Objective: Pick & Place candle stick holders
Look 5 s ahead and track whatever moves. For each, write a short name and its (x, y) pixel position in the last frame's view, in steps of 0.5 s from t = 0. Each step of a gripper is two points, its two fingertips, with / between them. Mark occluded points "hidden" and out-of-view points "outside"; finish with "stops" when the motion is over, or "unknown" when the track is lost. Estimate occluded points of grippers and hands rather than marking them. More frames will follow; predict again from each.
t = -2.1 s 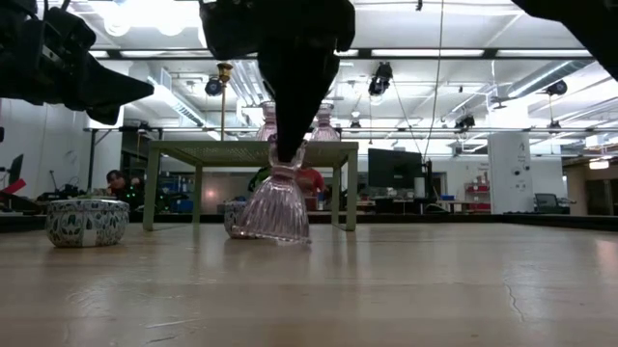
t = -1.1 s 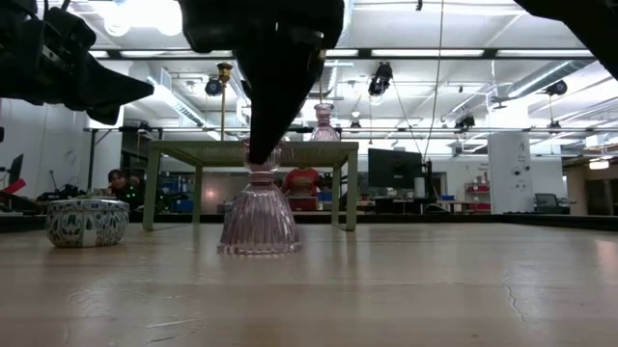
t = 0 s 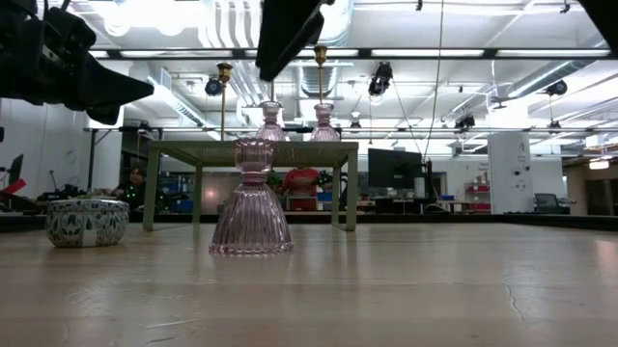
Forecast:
robot's left gripper: (149, 94)/(149, 93) (149, 94)/(149, 93) (149, 94)/(149, 93) (149, 94)/(149, 93) (149, 94)/(149, 93) (149, 94)/(149, 93) (149, 94)/(149, 93) (149, 94)/(149, 93) (149, 94)/(149, 93) (154, 61)/(153, 60) outside
robot's right gripper: (263, 67)/(265, 78) (295, 67)/(295, 67) (340, 12)/(340, 12) (415, 27)/(415, 27) (458, 55)/(458, 55) (475, 95)/(475, 95) (483, 130)/(483, 130) (485, 140)/(485, 140) stops

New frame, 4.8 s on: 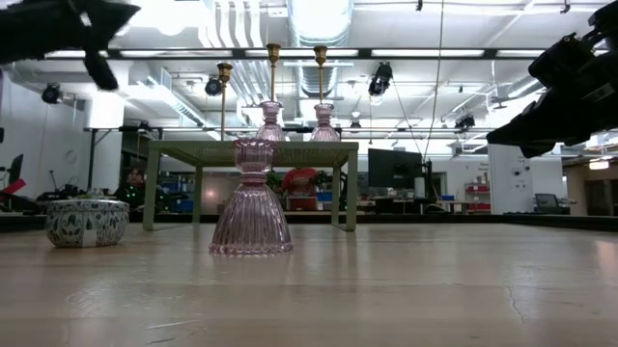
pink glass candlestick holder: (251, 197) (251, 197) (251, 197) (251, 197) (251, 197) (245, 197) (247, 193) (248, 160) (227, 84) (223, 101) (219, 115)
robot's left gripper: (146, 12)/(146, 10) outside outside (254, 52)/(241, 31) (253, 117)/(240, 112) (246, 142)/(237, 144) (245, 139)/(241, 140) (230, 90)/(229, 89) (213, 28)/(212, 28) (215, 69)/(215, 69) (217, 92)/(217, 92)

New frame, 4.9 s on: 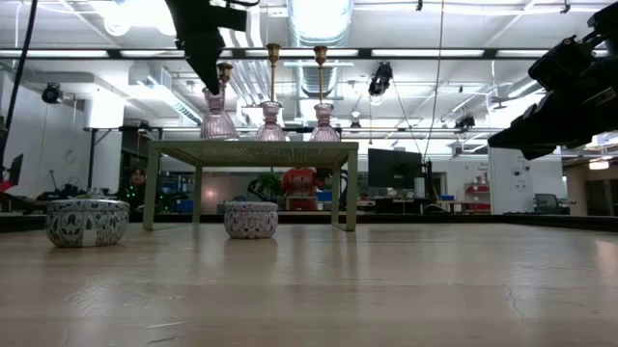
robot's left gripper: (214, 90)/(214, 90) (219, 101)/(219, 102) (217, 104)/(217, 105) (217, 103)/(217, 104) (216, 102)/(218, 105) (222, 87)/(224, 90) (238, 64)/(240, 61) (246, 80)/(246, 63) (248, 135)/(252, 122) (244, 158)/(252, 149) (252, 188)/(261, 189)

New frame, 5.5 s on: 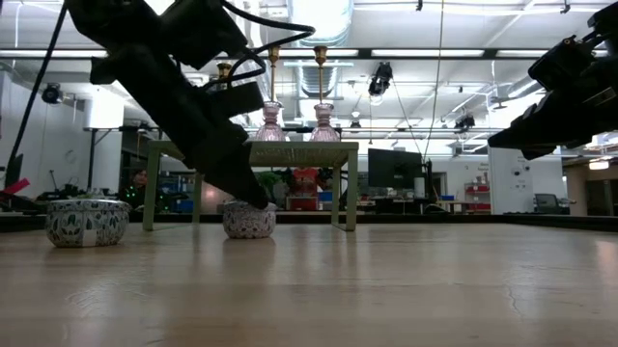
pink patterned ceramic candle holder: (249, 220) (250, 220) (252, 215) (237, 148) (213, 100) (201, 115) (200, 128) stops
robot's left gripper: (251, 185)/(262, 191) (248, 204)/(259, 207) (252, 203)/(260, 203) (238, 143)/(244, 126) (202, 89)/(219, 78) (192, 113)/(213, 107) (192, 125)/(215, 121) (192, 125)/(216, 121) (192, 123)/(218, 120) (202, 107)/(227, 102) (206, 85)/(211, 65)

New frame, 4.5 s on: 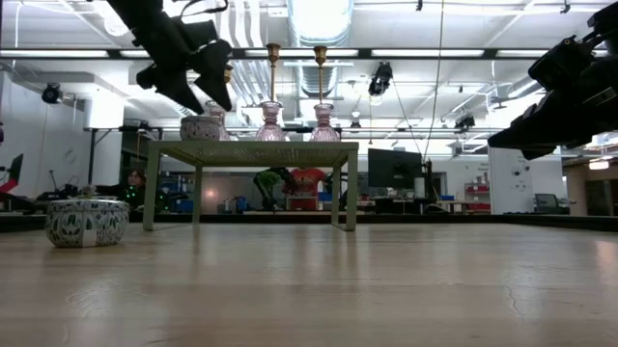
green leaf-patterned ceramic candle holder: (88, 223) (88, 223) (88, 223) (89, 223) (92, 223) (94, 223) (111, 220) (168, 193) (249, 137) (257, 134) (265, 130)
robot's left gripper: (202, 107)/(227, 102) (206, 85)/(211, 65) (135, 112)/(117, 89) (96, 164)/(69, 156) (93, 200)/(68, 198) (98, 201)/(77, 192) (113, 201)/(100, 196) (167, 180)/(167, 169) (245, 121)/(262, 103) (250, 116)/(270, 103) (252, 127)/(272, 120)

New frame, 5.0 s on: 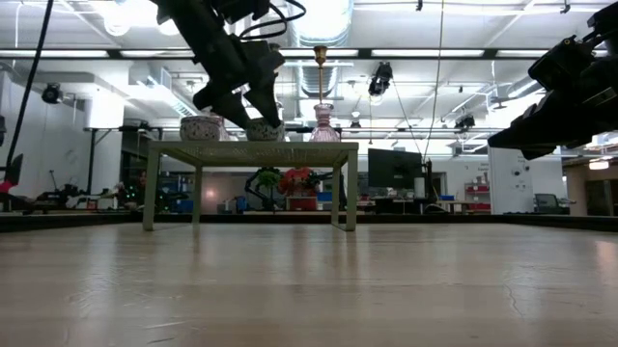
robot's left gripper: (252, 127)/(272, 120) (250, 124)/(274, 117) (250, 109)/(274, 97) (247, 71)/(267, 49) (253, 32)/(257, 18) outside (155, 43)/(153, 41) (138, 65)/(138, 65) (141, 71)/(139, 70) (141, 73)/(138, 71) (140, 77)/(138, 76)
robot's right gripper: (489, 144)/(489, 144) (489, 144)/(489, 144) (489, 144)/(489, 144) (489, 144)/(489, 144) (489, 144)/(489, 144) (489, 143)/(488, 143) (486, 120)/(486, 120) (507, 45)/(507, 45) (484, 41)/(481, 48) outside/(484, 39) outside/(549, 42)

